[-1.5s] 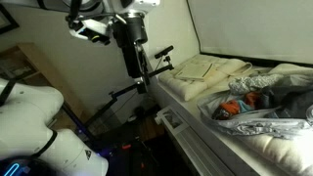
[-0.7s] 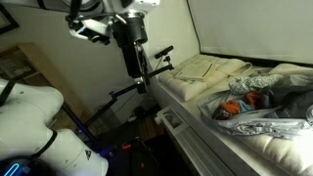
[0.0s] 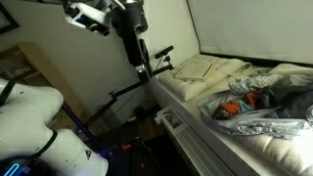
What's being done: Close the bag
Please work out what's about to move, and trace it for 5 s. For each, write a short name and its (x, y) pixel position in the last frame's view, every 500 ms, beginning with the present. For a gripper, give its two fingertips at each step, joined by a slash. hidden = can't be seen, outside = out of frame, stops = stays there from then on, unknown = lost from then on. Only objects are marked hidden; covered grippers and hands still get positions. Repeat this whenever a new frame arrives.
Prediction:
gripper: (147, 82)/(149, 77) (145, 48)/(148, 50) (147, 17)/(149, 29) (149, 2)/(150, 19) (150, 3)/(150, 19) (159, 3)/(157, 19) outside/(183, 14) outside/(219, 3) outside/(235, 1) outside/(212, 2) outside/(206, 7)

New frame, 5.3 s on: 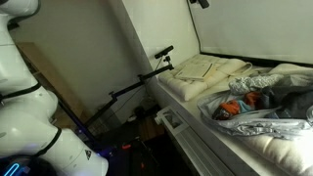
gripper: outside/(207, 6) outside/(206, 5) outside/(206, 6) outside/(206, 7) outside/(204, 8) outside/(204, 8) outside/(204, 9) outside/(214, 8) (248, 0)/(223, 12) (250, 1)/(225, 14) (250, 2)/(225, 14)

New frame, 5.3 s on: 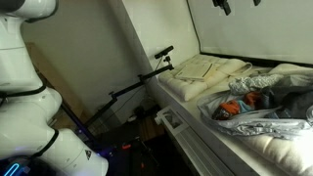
gripper: (258, 3)/(231, 13) (281, 8)/(246, 13) (282, 11)/(248, 16) (282, 11)/(248, 15) (283, 13)/(248, 17) (288, 15)/(254, 18) (289, 24)/(257, 23) (285, 41)/(256, 36) (288, 47)/(260, 42) (291, 57)/(265, 51) (296, 67)/(269, 60)

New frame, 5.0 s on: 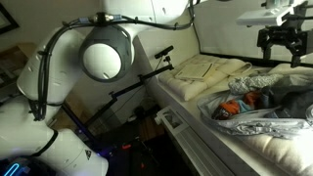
gripper: (296, 67)/(269, 60) (304, 68)/(276, 63) (307, 75)/(278, 70) (308, 74)/(279, 69) (308, 76)/(279, 70) (309, 90)/(280, 82) (310, 89)/(282, 81) outside/(295, 62) outside/(294, 59) outside/(294, 59) outside/(295, 62)

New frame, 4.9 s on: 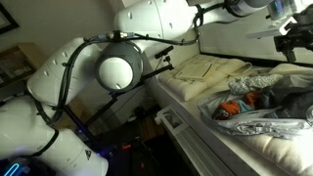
gripper: outside/(295, 62) outside/(292, 67) outside/(289, 69) outside/(297, 65) (309, 75)/(286, 66) (300, 82)/(285, 70) (294, 82)/(288, 74) (295, 57)/(295, 57) (296, 46)/(293, 44) (294, 71)/(283, 62) (295, 78)/(283, 67)

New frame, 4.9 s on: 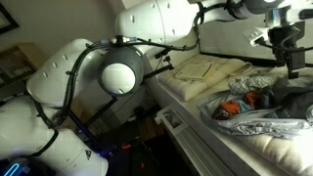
gripper: (294, 78)/(282, 67) (300, 76)/(287, 64) (302, 75)/(289, 64) (301, 78)/(288, 67) (297, 82)/(285, 70) (298, 82)/(287, 70) (303, 84)/(292, 71) (303, 81)/(297, 73) (301, 78)/(300, 77) (309, 63)/(308, 62) outside

